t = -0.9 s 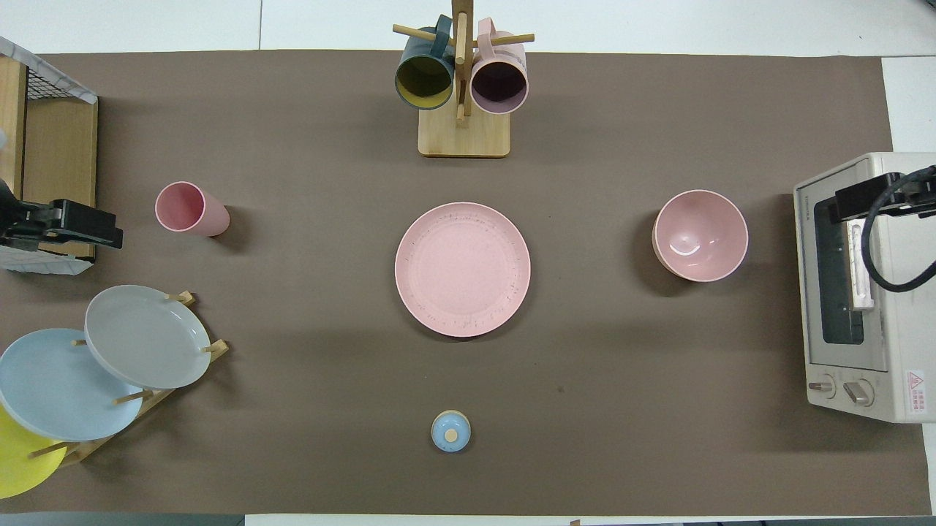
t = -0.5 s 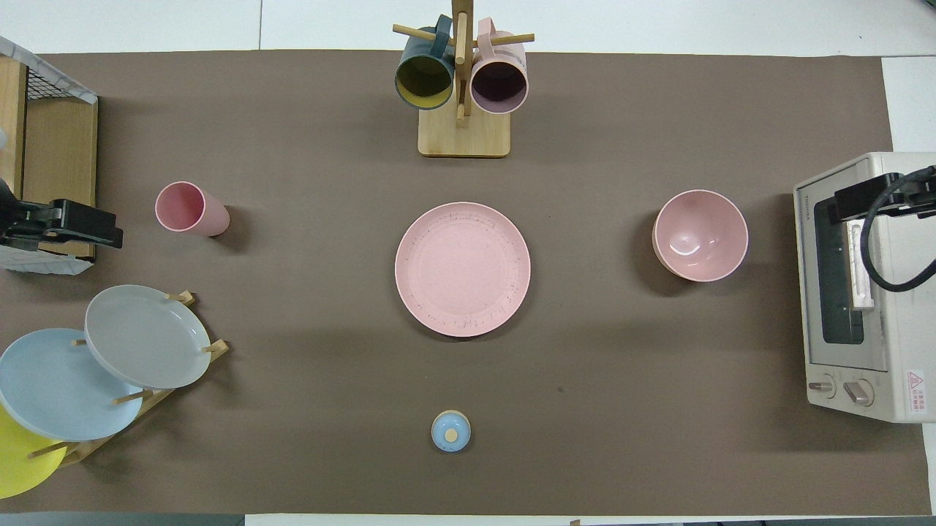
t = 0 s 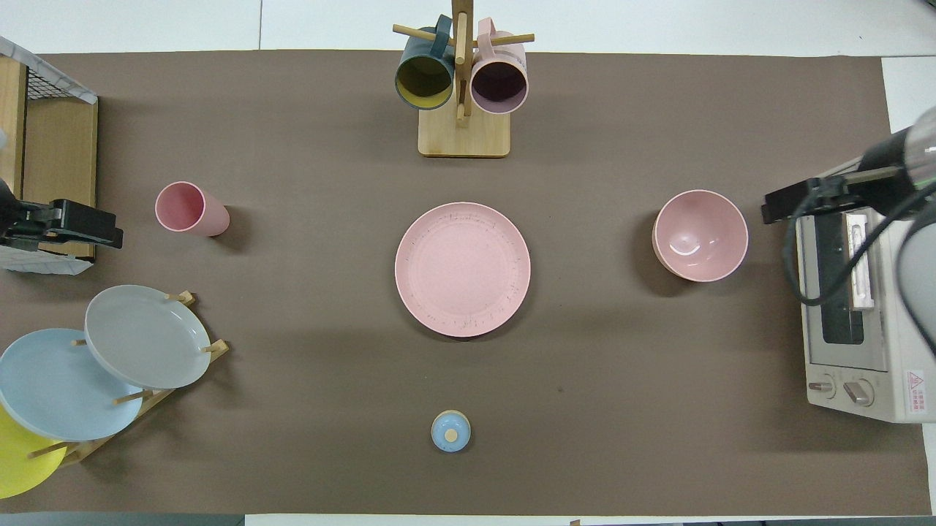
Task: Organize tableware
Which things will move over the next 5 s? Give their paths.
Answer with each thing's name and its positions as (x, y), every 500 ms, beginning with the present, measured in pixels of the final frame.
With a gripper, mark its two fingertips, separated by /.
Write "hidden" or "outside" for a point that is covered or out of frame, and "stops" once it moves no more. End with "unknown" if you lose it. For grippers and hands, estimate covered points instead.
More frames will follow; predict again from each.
pink bowl: (701, 235) (701, 235) (701, 235) (703, 233) hidden (468, 263) stops
pink cup: (192, 209) (192, 209) (192, 209) (192, 209) (192, 209) (192, 209) (192, 209) (192, 209) (191, 208) (179, 200) (245, 196)
robot's left gripper: (112, 237)/(32, 240) (112, 237)/(32, 240) (117, 238)/(37, 240) (117, 238)/(37, 240) (120, 226)/(41, 229) (207, 196)/(149, 199) (215, 194)/(158, 199) (230, 197)/(175, 203) (221, 206)/(200, 207) (205, 199)/(202, 199) (268, 177)/(265, 178)
robot's right gripper: (838, 202)/(762, 213) (687, 229)/(633, 239) (674, 244)/(633, 253) (659, 247)/(656, 248) (575, 238)/(572, 239) (426, 276)/(423, 277) (424, 267)/(421, 267) (424, 269)/(422, 269) (433, 267)/(411, 268) (509, 223)/(447, 223) (754, 191)/(678, 194)

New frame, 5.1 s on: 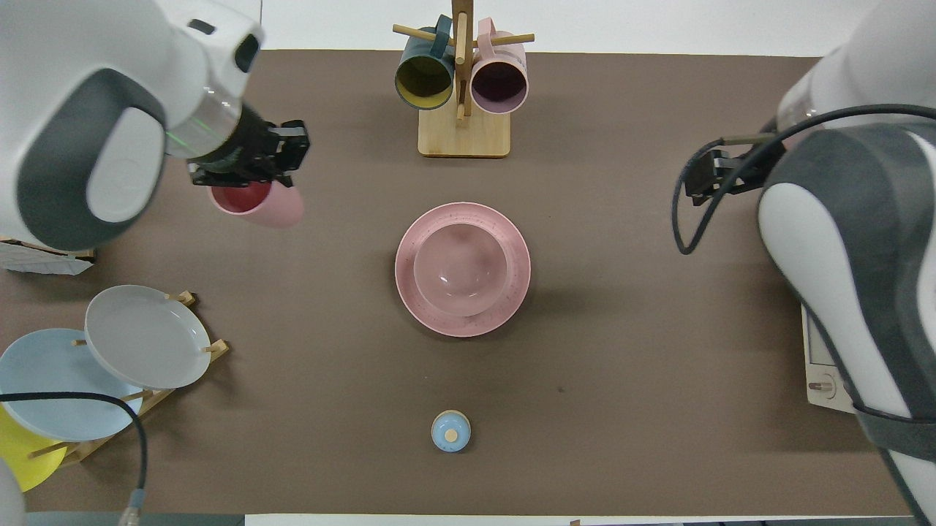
pink cup: (256, 196) hidden hidden hidden hidden hidden hidden (465, 267) stops
robot's left gripper: (299, 179)/(296, 181) (486, 234)/(483, 235) (478, 242)/(475, 243) (481, 259)/(478, 260) (485, 262)/(482, 263) (486, 262)/(481, 264) (500, 248)/(451, 267) (338, 203)/(265, 232) (115, 231)/(30, 244) (126, 263)/(42, 274) (120, 238)/(35, 249)
robot's right gripper: (777, 194)/(700, 197) (836, 239)/(761, 245) (868, 238)/(793, 240) (917, 240)/(839, 241) (919, 240)/(841, 241) (921, 240)/(843, 240) outside/(858, 241) (933, 243)/(855, 241) stops

